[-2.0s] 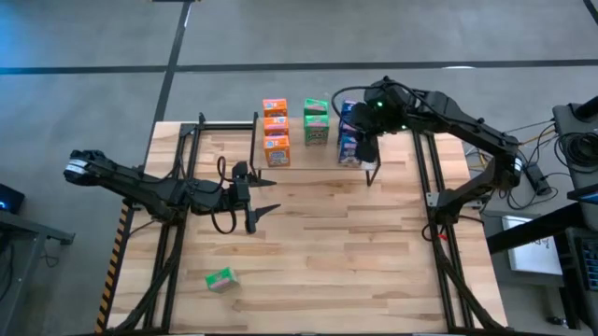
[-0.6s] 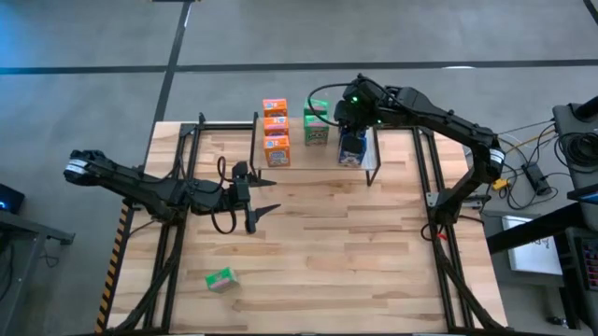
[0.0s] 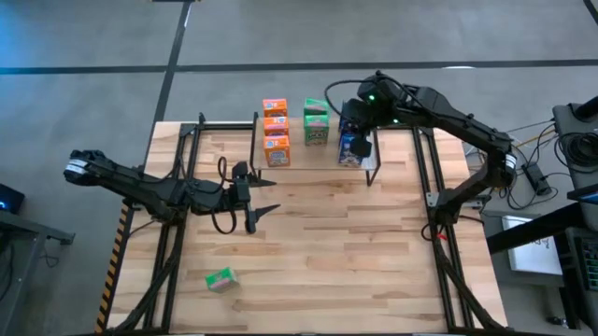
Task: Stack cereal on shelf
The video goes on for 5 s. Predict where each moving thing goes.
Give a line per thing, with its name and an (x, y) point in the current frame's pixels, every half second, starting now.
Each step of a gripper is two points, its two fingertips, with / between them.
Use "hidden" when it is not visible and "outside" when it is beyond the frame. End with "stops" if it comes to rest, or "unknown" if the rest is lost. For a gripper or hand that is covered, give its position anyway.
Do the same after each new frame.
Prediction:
robot's left gripper: (276, 184)/(280, 204) (276, 189)/(279, 208) (276, 196)/(278, 215) (275, 200)/(279, 219) (256, 234)/(261, 251) (234, 259)/(241, 277) (217, 262)/(226, 281) (219, 266)/(227, 287) (218, 270)/(225, 290) (218, 274)/(224, 288) (219, 276)/(223, 287)
robot's right gripper: (342, 126)/(342, 126) (339, 162)/(339, 162) (348, 185)/(348, 185) (363, 186)/(363, 186) stops

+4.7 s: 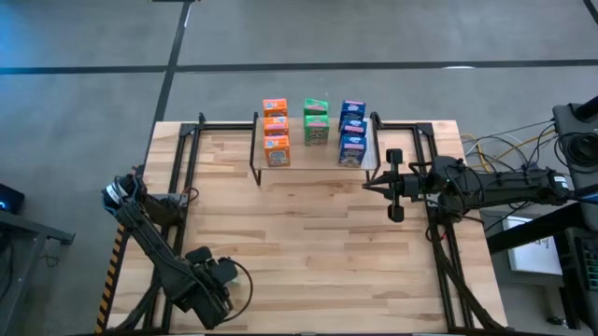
green cereal box: (221, 281) (240, 273) (258, 266) (283, 226) (307, 186) (314, 161) (316, 153) (316, 153) (317, 154) (318, 155) (312, 151)
robot's left gripper: (218, 275)/(223, 287) (219, 276)/(223, 287) (248, 261)/(251, 273) (276, 220)/(276, 232) (297, 178)/(297, 190) (303, 156)/(303, 168) (309, 145)/(310, 157) (305, 147)/(306, 159) (308, 151)/(309, 163) (309, 151)/(311, 162) (309, 146)/(311, 160)
robot's right gripper: (362, 186)/(362, 186) (362, 186)/(362, 186) (362, 187)/(362, 187) (362, 188)/(362, 188) (367, 189)/(367, 189) (369, 200)/(369, 200) (371, 212)/(371, 212) stops

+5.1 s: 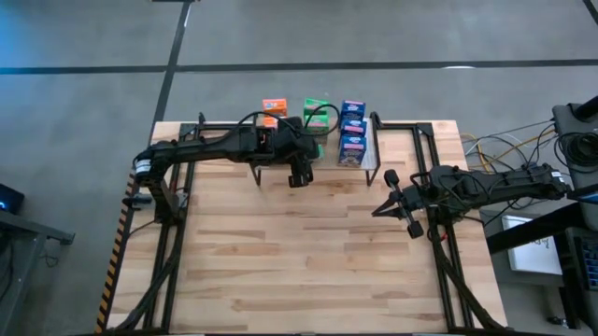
robot's left gripper: (310, 145)/(312, 160) (312, 141)/(314, 157) (310, 142)/(312, 159) (299, 173)/(300, 191) (280, 191)/(282, 209) (267, 191)/(269, 208) (255, 187)/(257, 204) stops
robot's right gripper: (372, 216)/(372, 216) (372, 216)/(372, 216) (371, 212)/(371, 212) (359, 194)/(359, 194) (341, 182)/(341, 182) (327, 158)/(327, 158) (311, 135)/(311, 135) (304, 141)/(305, 129) (303, 148)/(303, 131) (303, 148)/(304, 135) (307, 147)/(307, 139)

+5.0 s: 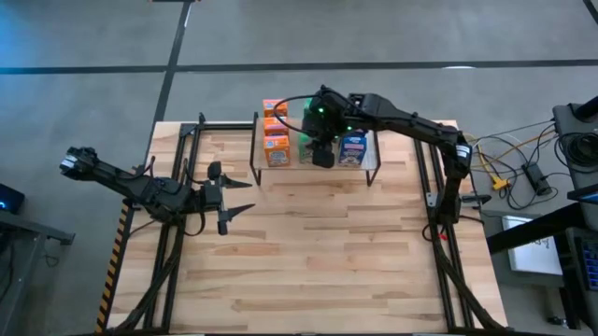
robot's left gripper: (253, 186)/(255, 203) (253, 186)/(255, 203) (253, 186)/(255, 203) (249, 188)/(251, 205) (235, 184)/(237, 201) (226, 179)/(229, 195) (221, 177)/(223, 192) (225, 181)/(227, 195) (231, 187)/(233, 202) (222, 170)/(230, 181) (222, 170)/(229, 181)
robot's right gripper: (307, 147)/(307, 139) (311, 149)/(311, 141) (311, 152)/(312, 139) (315, 164)/(314, 150) (333, 185)/(331, 171) (358, 189)/(357, 174) (371, 193)/(371, 178) (381, 194)/(381, 180) (377, 196)/(378, 183) stops

